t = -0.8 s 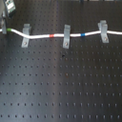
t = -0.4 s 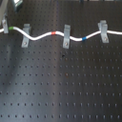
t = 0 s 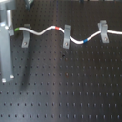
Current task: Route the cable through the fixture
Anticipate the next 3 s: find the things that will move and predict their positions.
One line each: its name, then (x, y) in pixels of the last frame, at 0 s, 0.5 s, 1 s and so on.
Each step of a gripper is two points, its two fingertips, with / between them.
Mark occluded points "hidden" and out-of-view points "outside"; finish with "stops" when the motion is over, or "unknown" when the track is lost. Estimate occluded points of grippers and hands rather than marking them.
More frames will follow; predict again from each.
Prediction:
robot gripper: (12, 35)/(13, 32) (15, 33)/(16, 29) (16, 28)/(16, 25) (16, 29)/(17, 26) (17, 30)/(18, 27) (17, 31)/(18, 28) (17, 32)/(18, 28)

